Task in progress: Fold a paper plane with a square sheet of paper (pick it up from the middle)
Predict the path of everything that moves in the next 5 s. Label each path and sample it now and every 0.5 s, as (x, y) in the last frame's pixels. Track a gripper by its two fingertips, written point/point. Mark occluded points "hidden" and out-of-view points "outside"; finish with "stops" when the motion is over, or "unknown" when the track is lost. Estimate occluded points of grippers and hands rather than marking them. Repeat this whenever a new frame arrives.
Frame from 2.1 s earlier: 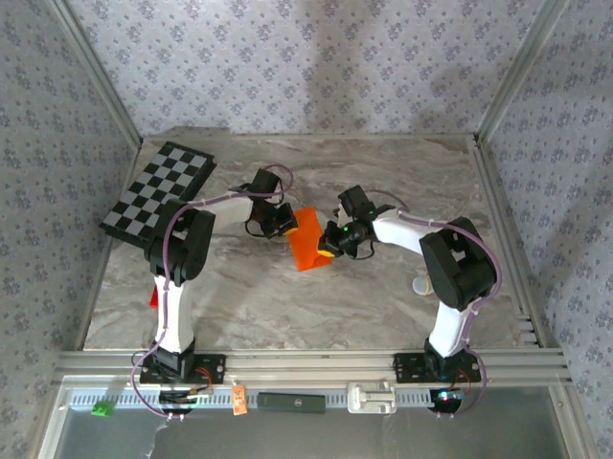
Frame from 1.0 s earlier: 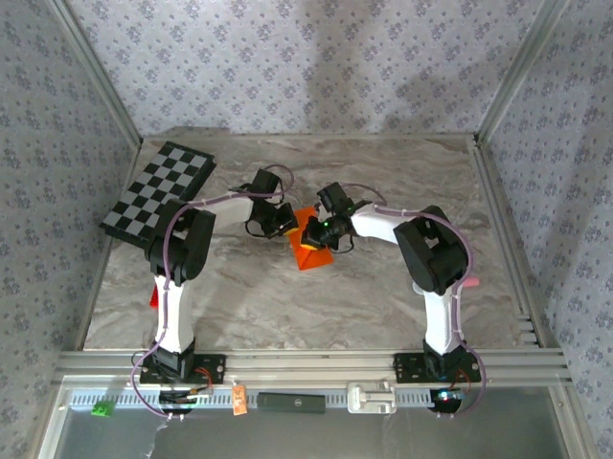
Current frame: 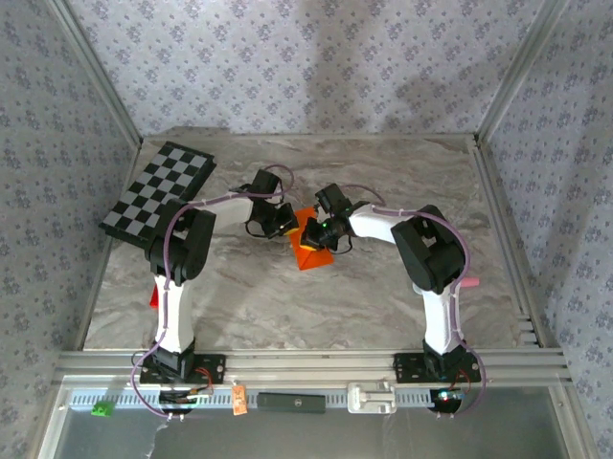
robot's left gripper: (296, 230)/(297, 230) (296, 230)/(297, 229) (296, 230)/(297, 229) (287, 211)/(291, 208) (280, 219)/(283, 216) (295, 239)/(295, 239) (297, 240)/(297, 240) (293, 243)/(293, 243) (293, 243)/(293, 243) (293, 242)/(294, 242) (295, 234)/(296, 234)

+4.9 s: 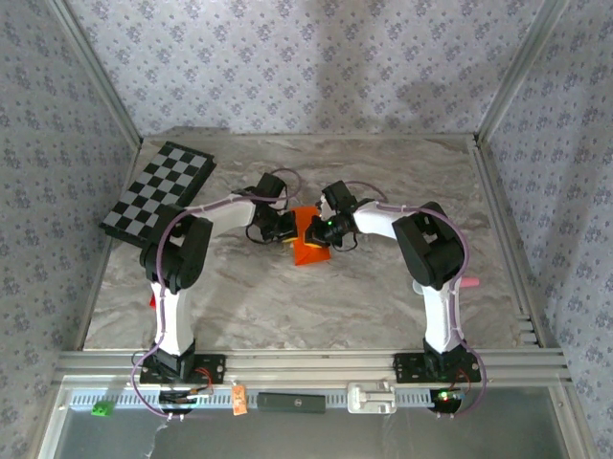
robot's left gripper: (295, 238)/(295, 238) (300, 246)/(300, 246) (302, 254)/(302, 254) (303, 257)/(303, 257) (302, 259)/(302, 259) (300, 263)/(300, 263) (294, 270)/(294, 270) (298, 252)/(298, 252) (296, 259)/(296, 259) stops

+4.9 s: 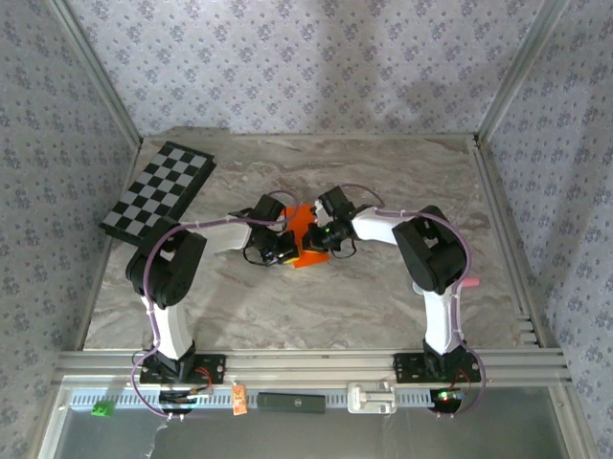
orange sheet of paper: (305, 235) (306, 235) (307, 235) (306, 235) (306, 235) (306, 234) (305, 234) (304, 234) (298, 223) (286, 198) (282, 192)
robot's left gripper: (296, 259)/(296, 259) (296, 259)/(296, 259) (296, 250)/(298, 249) (298, 239)/(298, 239) (292, 241)/(292, 241) (292, 241)/(292, 241) (293, 241)/(293, 240) (288, 240)/(290, 238) (252, 225)/(267, 209) (265, 220)/(276, 198) (280, 214)/(286, 198)
robot's right gripper: (305, 248)/(305, 248) (321, 227)/(322, 228) (327, 214)/(332, 215) (317, 231)/(328, 237) (311, 236)/(321, 242) (308, 234)/(316, 238) (307, 233)/(312, 237) (306, 235)/(307, 236) (302, 220)/(303, 220) (290, 192)/(291, 192) (289, 189)/(290, 189)

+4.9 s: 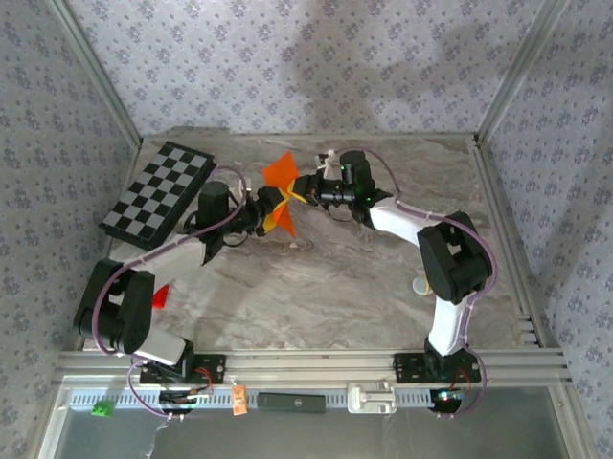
orange sheet of paper: (282, 192) (284, 192) (271, 188) (255, 184) (244, 183) (259, 202) (274, 220) (280, 227) (284, 231) (287, 234) (302, 242)
robot's left gripper: (279, 216)/(287, 198) (279, 211)/(284, 202) (279, 207)/(280, 206) (264, 211)/(264, 211) (243, 211)/(243, 211) (262, 222)/(263, 222) (280, 235)/(294, 231) (240, 213)/(256, 199) (220, 228)/(242, 206) (222, 229)/(244, 208) (242, 236)/(264, 216)
robot's right gripper: (289, 188)/(289, 189) (290, 189)/(291, 190) (292, 192)/(296, 197) (319, 194)/(335, 204) (342, 190)/(366, 200) (365, 188)/(388, 200) (362, 194)/(384, 206) (302, 212)/(321, 217) (269, 226)/(287, 228) (285, 246)/(302, 242) (301, 238)/(318, 236)

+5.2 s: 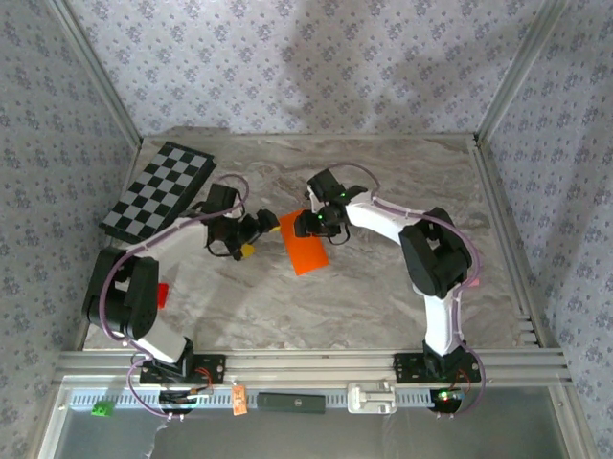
robot's left gripper: (255, 249)/(277, 228) (277, 256)/(292, 241) (285, 258)/(293, 250) (288, 259)/(295, 252) (293, 255)/(298, 249) (291, 248)/(296, 242) (293, 247)/(295, 245) (294, 245)/(294, 245) stops
robot's right gripper: (299, 233)/(314, 233) (302, 241)/(313, 242) (303, 240)/(314, 242) (303, 240)/(313, 242) (303, 240)/(314, 242) (304, 240)/(314, 242) (304, 240)/(314, 242) (309, 229)/(326, 230) (302, 249)/(322, 236) (299, 266)/(312, 245) (305, 261)/(313, 248)

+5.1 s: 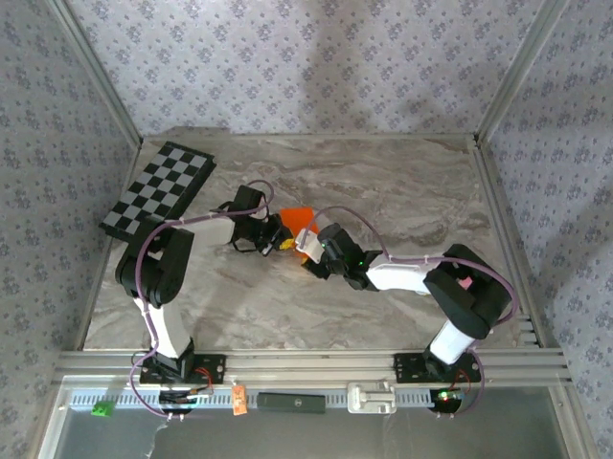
orange sheet of paper: (302, 234) (301, 235) (290, 240) (290, 245) stops
robot's left gripper: (294, 242)/(294, 242) (292, 243)/(293, 242) (271, 226)/(276, 221) (285, 232)/(287, 231) (288, 234)/(288, 234) (289, 235)/(289, 235) (290, 235)/(290, 235) (286, 228)/(287, 227) (278, 232)/(279, 231) stops
robot's right gripper: (305, 259)/(312, 248) (305, 257)/(306, 255) (292, 262)/(292, 262) (288, 267)/(288, 267) (293, 255)/(294, 255) (299, 254)/(299, 254) (299, 255)/(299, 255) (297, 258)/(297, 258) stops

